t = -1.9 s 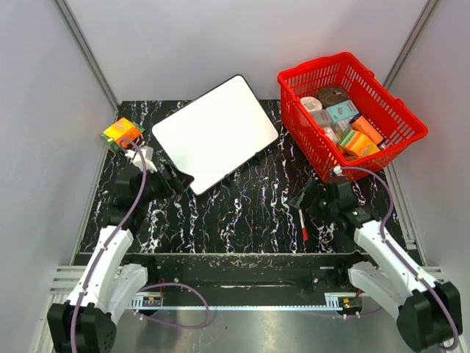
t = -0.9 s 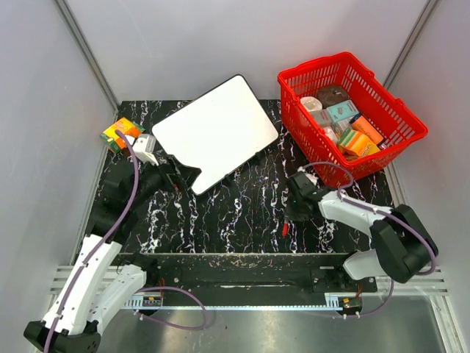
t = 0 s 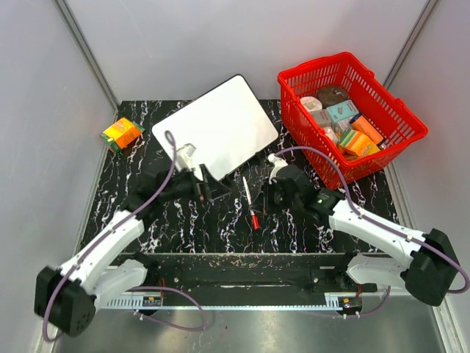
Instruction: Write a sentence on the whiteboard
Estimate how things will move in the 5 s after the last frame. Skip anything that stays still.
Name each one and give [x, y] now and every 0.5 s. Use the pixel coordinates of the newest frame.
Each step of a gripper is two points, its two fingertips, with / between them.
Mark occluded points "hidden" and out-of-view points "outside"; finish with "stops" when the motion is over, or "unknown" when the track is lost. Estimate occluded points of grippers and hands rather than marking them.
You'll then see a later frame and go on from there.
white marker pen: [249, 199] [246, 203] [236, 201] [216, 192] [205, 186] [207, 187] [207, 187] [215, 188] [228, 199] [232, 211] [231, 217]
red marker cap: [255, 222] [253, 226] [242, 221] [227, 209] [225, 197] hidden [233, 204] [239, 206] [248, 213] [251, 221] [251, 226]
robot's left gripper: [217, 190]/[230, 190] [240, 189]/[249, 189] [245, 187]/[245, 187] [203, 172]/[204, 173] [191, 168]/[192, 169] [197, 168]/[197, 168] [198, 168]/[199, 169] [197, 174]/[211, 181] [188, 187]/[212, 194] [216, 201]/[232, 223] [217, 206]/[229, 226]
robot's right gripper: [252, 207]/[252, 207] [249, 210]/[249, 210] [246, 208]/[257, 205] [246, 197]/[263, 190] [224, 197]/[229, 190] [223, 199]/[221, 193] [222, 199]/[221, 198] [228, 198]/[228, 198] [239, 209]/[239, 209] [241, 220]/[241, 220] [238, 224]/[239, 224]

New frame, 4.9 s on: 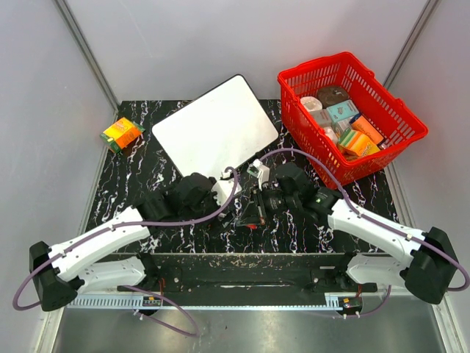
white marker pen: [231, 216] [230, 219] [227, 220] [234, 217] [243, 214] [246, 215] [245, 215] [245, 215] [248, 214] [250, 212] [278, 202]
red marker cap: [251, 226] [246, 234] [245, 233] [245, 225] [245, 223] stops
robot's left gripper: [217, 206]/[229, 227] [221, 226]/[222, 227] [222, 227]/[223, 229] [226, 229]/[227, 231] [232, 228]/[233, 230] [230, 230]/[231, 232] [231, 233]/[231, 235] [233, 230]/[234, 232] [233, 230]/[234, 232] [223, 217]/[236, 233] [228, 222]/[245, 232]
robot's right gripper: [239, 223]/[239, 223] [234, 223]/[241, 219] [233, 213]/[247, 205] [242, 217]/[254, 206] [235, 217]/[235, 216] [237, 214]/[237, 214] [234, 219]/[239, 211] [231, 221]/[233, 218] [233, 220]/[233, 219] [243, 212]/[244, 212] [277, 200]/[278, 200]

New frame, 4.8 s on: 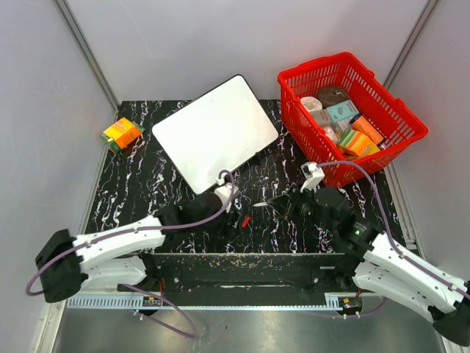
white marker pen: [272, 202] [290, 203] [294, 202] [287, 204] [281, 206] [279, 206] [278, 204] [277, 196] [286, 190] [291, 192] [291, 193]
red marker cap: [245, 221] hidden hidden hidden hidden [154, 204] [158, 198] [159, 198] hidden hidden hidden
robot's left gripper: [224, 221]/[241, 233] [242, 218]/[253, 225] [250, 219]/[250, 219] [212, 200]/[213, 200] [155, 204]/[155, 203] [146, 207]/[153, 200] [144, 190]/[163, 176] [178, 186]/[198, 179] [215, 188]/[238, 185] [223, 192]/[243, 189] [223, 188]/[236, 184]
robot's right gripper: [269, 201]/[271, 201] [285, 203]/[287, 203] [290, 202]/[291, 202] [282, 203]/[284, 203] [274, 205]/[275, 205] [273, 205]/[274, 204] [272, 203]/[273, 202] [271, 196]/[273, 195] [285, 186]/[286, 186] [287, 190]/[289, 190] [287, 191]/[288, 191]

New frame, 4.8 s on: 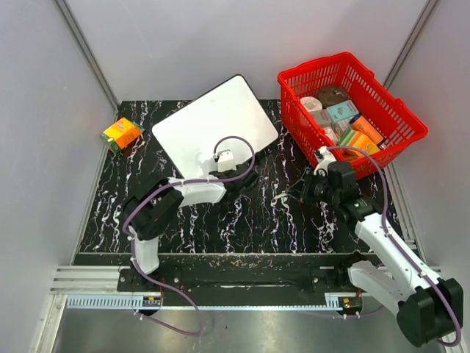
black-edged whiteboard: [215, 134] [215, 134] [217, 132] [221, 138] [232, 156] [245, 176] [251, 184] stops
robot's left gripper: [222, 190]/[237, 186] [222, 184]/[230, 181] [222, 181]/[225, 180] [220, 187]/[223, 186] [226, 206]/[229, 206] [230, 229]/[234, 230] [232, 239]/[242, 240] [230, 259]/[255, 269] [244, 252]/[264, 264] [235, 195]/[253, 201] [196, 163]/[215, 161]

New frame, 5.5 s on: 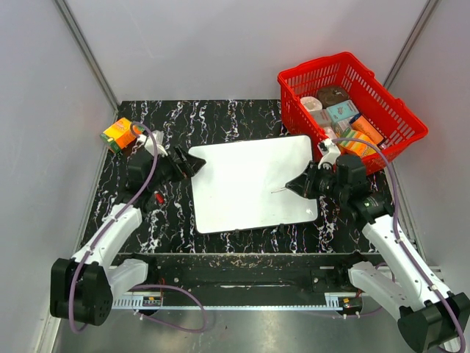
white marker pen: [290, 188] [284, 182] [278, 177] [274, 175] [267, 174] [251, 169] [239, 162] [236, 159] [233, 157] [232, 159] [230, 163]
robot's left gripper: [188, 166]/[204, 161] [184, 159]/[203, 157] [178, 172]/[196, 169] [194, 166]/[204, 168] [200, 170]/[201, 171] [202, 177]/[202, 177] stops
robot's right gripper: [287, 185]/[289, 185] [281, 177]/[283, 177] [272, 174]/[274, 173] [271, 173]/[273, 173] [263, 172]/[265, 172] [245, 168]/[247, 168] [232, 162]/[234, 161] [229, 157]/[231, 156] [226, 157]/[228, 156] [224, 158]/[226, 157] [224, 164]/[226, 163]

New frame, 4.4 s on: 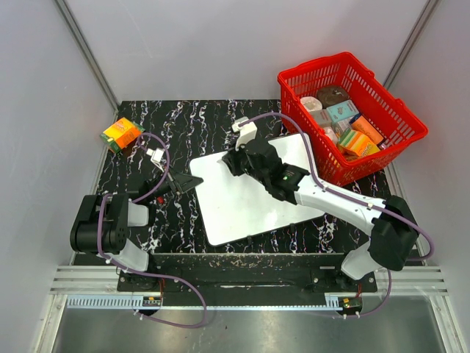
white marker pen: [232, 158] [230, 163] [232, 164] [235, 163] [237, 162] [237, 162] [238, 163] [238, 163] [239, 163] [244, 160] [249, 157]
robot's right gripper: [224, 158]/[226, 157] [224, 164]/[225, 163] [227, 166]/[229, 165] [232, 162]/[234, 161] [232, 162]/[234, 161] [231, 162]/[233, 161] [233, 165]/[235, 165] [236, 165]/[238, 164] [234, 162]/[236, 161] [233, 162]/[235, 161] [248, 155]/[250, 154]

